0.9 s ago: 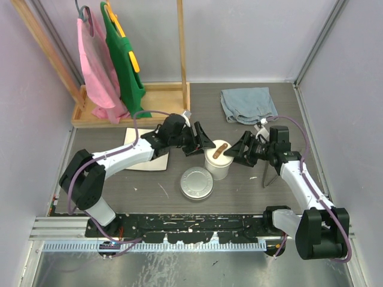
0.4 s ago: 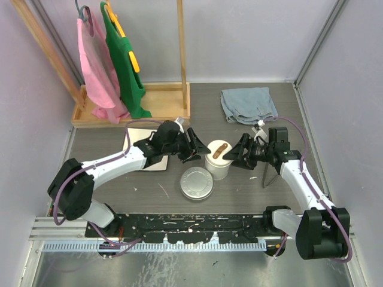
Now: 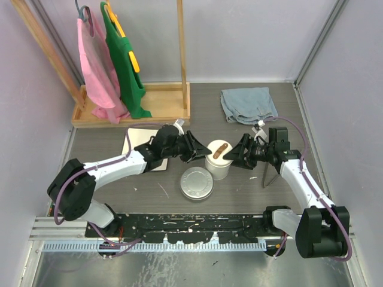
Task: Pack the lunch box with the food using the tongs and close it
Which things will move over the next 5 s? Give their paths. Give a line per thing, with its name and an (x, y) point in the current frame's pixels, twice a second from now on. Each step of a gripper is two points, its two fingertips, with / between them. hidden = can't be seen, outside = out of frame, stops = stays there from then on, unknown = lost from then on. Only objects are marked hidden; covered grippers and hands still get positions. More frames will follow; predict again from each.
white lunch box with brown lid strap: (219, 160) (221, 158) (221, 157) (221, 156) (222, 155) (223, 154) (222, 151) stops
robot's left gripper: (206, 157)/(210, 154) (207, 158)/(213, 152) (203, 157)/(213, 150) (204, 149)/(213, 144) (209, 147)/(213, 144) (210, 146)/(214, 143) (210, 142)/(219, 136) (213, 139)/(215, 137) (214, 135)/(216, 134) (208, 138)/(216, 134) (170, 130)/(189, 125)
robot's right gripper: (224, 157)/(231, 163) (225, 156)/(233, 162) (227, 151)/(236, 157) (227, 149)/(236, 155) (228, 148)/(235, 153) (228, 147)/(235, 152) (227, 144)/(235, 151) (228, 144)/(234, 151) (228, 145)/(233, 152) (229, 142)/(236, 149) (250, 115)/(267, 123)

